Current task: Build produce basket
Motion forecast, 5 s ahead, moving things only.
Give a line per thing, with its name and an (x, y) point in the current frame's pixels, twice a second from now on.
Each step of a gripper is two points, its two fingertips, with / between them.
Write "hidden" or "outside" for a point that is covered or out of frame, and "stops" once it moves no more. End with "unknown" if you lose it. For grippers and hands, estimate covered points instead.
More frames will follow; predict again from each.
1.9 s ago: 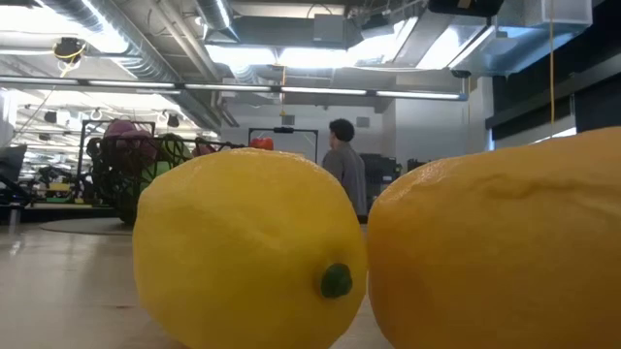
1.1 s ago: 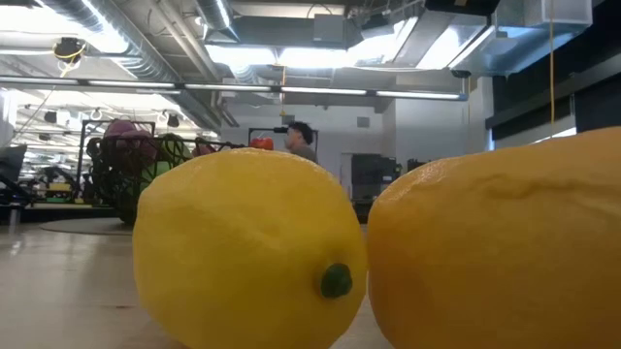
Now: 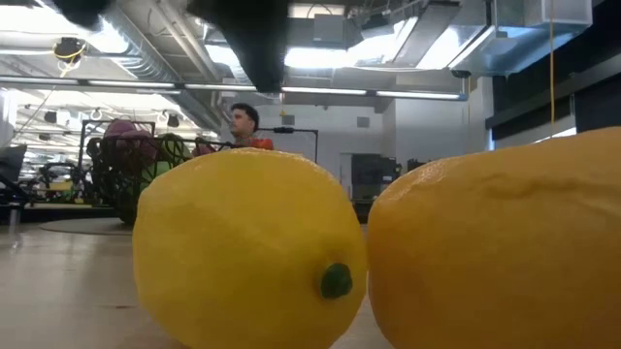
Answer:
yellow lemon with green stem: (250, 252) (250, 252) (223, 240) (220, 238) (227, 235) (221, 225) (202, 210) (183, 195) (242, 86) (286, 1) hidden
robot's left gripper: (287, 113)/(178, 83) (332, 201)/(236, 200) (306, 299)/(196, 343) (309, 295)/(248, 329) (314, 288)/(273, 321) (298, 305)/outside (271, 315)/outside (243, 262)/(220, 284) (266, 151)/(264, 151) (294, 33)/(312, 28) (283, 1)/outside

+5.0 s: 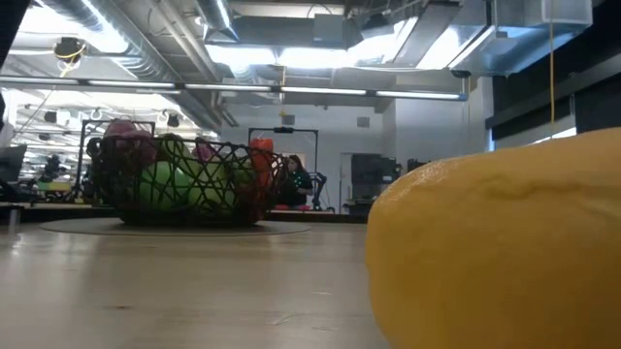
yellow lemon with green stem: hidden (215, 25) (199, 99) (188, 144) (187, 145) (187, 147) (186, 148) (186, 148) (186, 148) (186, 148) (188, 167)
robot's left gripper: (283, 1)/outside (224, 47)/(238, 48) (210, 119)/(226, 118) (197, 153)/(213, 154) (192, 158)/(212, 158) (190, 162)/(211, 161) stops

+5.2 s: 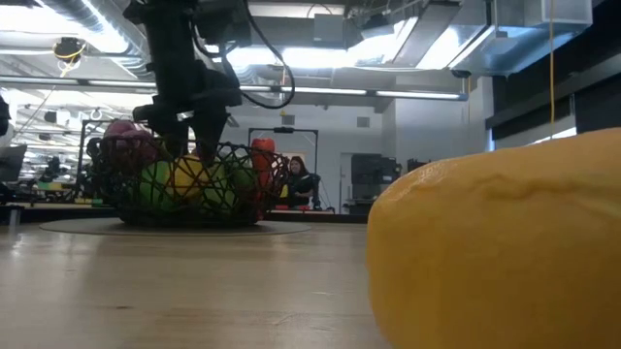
orange-yellow oblong fruit: (529, 250) (529, 250) (529, 250) (529, 250) (529, 250) (529, 250) (529, 250) (529, 250) (529, 250) (514, 251) (483, 252)
robot's left gripper: (187, 164)/(211, 164) (201, 126)/(221, 123) (232, 56)/(233, 33) (197, 11)/outside (189, 1)/outside (188, 2)/outside outside (169, 17)/outside stops
robot's right gripper: outside outside outside outside outside outside/(405, 9) outside/(418, 4) outside outside outside/(557, 127) (330, 58)/(435, 168)

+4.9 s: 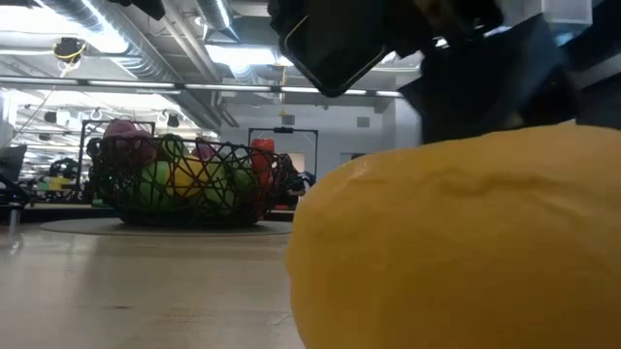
orange-yellow oblong fruit: (483, 252) (483, 252) (479, 251) (464, 246) (445, 242) (350, 222) hidden hidden hidden hidden hidden
robot's left gripper: (169, 19)/outside (169, 19)/outside (169, 19)/outside (168, 20)/outside (168, 20)/outside (168, 20)/outside (157, 36)/(117, 15) stops
robot's right gripper: (341, 50)/(447, 165) (358, 63)/(454, 176) (375, 94)/(468, 208) (366, 247)/(472, 325) (370, 273)/(432, 315) (319, 261)/(360, 286) (283, 279)/(285, 281) (274, 259)/(274, 259) outside outside outside

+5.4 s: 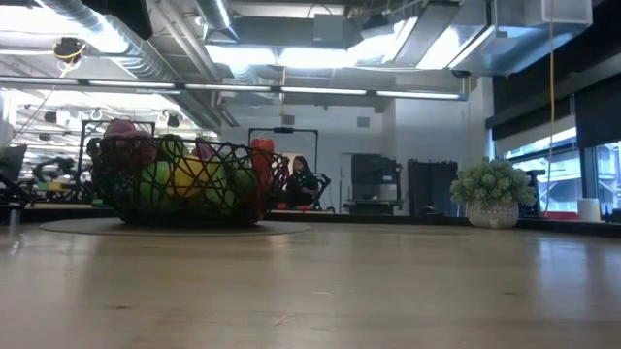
robot's left gripper: (156, 38)/(118, 16) (156, 38)/(118, 16) (156, 38)/(118, 16) (158, 38)/(121, 16) (160, 36)/(121, 18) (154, 38)/(120, 11) (153, 39)/(122, 9) (180, 40)/(170, 16) stops
robot's right gripper: outside outside outside outside outside outside outside/(487, 7) (531, 45)/(503, 69) (509, 51)/(483, 71) (496, 43)/(474, 66) (470, 30)/(457, 57)

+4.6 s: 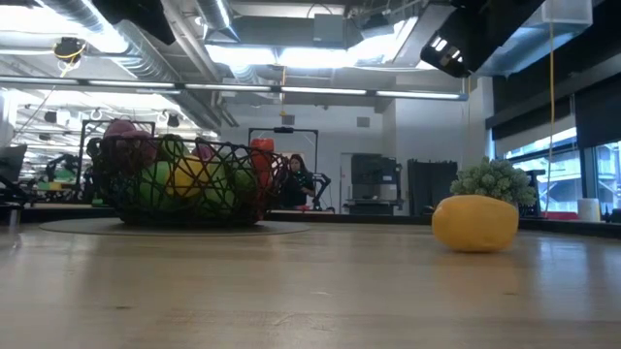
orange-yellow oblong fruit: (475, 224) (475, 224) (475, 224) (475, 224) (475, 224) (473, 224) (461, 214) (411, 156) (320, 52) (307, 47) (268, 77)
robot's left gripper: (179, 41)/(170, 17) (179, 41)/(169, 17) (179, 41)/(169, 17) (179, 41)/(169, 17) (179, 41)/(169, 17) (179, 41)/(169, 17) (179, 41)/(169, 17) (179, 41)/(169, 17) (179, 41)/(169, 17) (192, 41)/(192, 27) (203, 51)/(221, 48)
robot's right gripper: (494, 43)/(472, 65) (467, 35)/(454, 61) (501, 52)/(449, 105) (492, 138)/(443, 174) (503, 226)/(454, 243) (491, 235)/(453, 249) (479, 240)/(460, 248) (411, 169)/(401, 185) (302, 50)/(311, 70) (290, 50)/(300, 69) (251, 70)/(259, 86)

